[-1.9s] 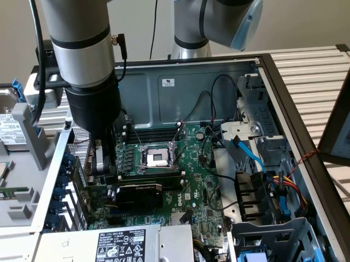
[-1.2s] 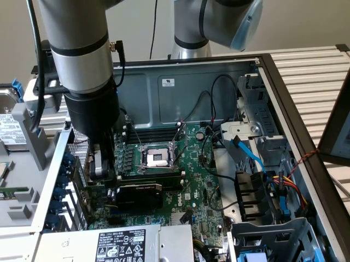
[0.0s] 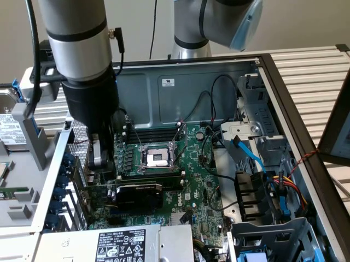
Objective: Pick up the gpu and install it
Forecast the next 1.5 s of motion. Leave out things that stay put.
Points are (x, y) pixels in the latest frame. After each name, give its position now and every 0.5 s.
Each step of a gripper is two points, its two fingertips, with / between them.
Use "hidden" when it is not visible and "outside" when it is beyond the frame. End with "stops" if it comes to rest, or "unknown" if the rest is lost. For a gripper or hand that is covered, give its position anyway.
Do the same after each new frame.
black robot gripper: (109, 180)/(109, 177) (120, 169)/(120, 166) (129, 163)/(129, 160) (137, 160)/(137, 158)

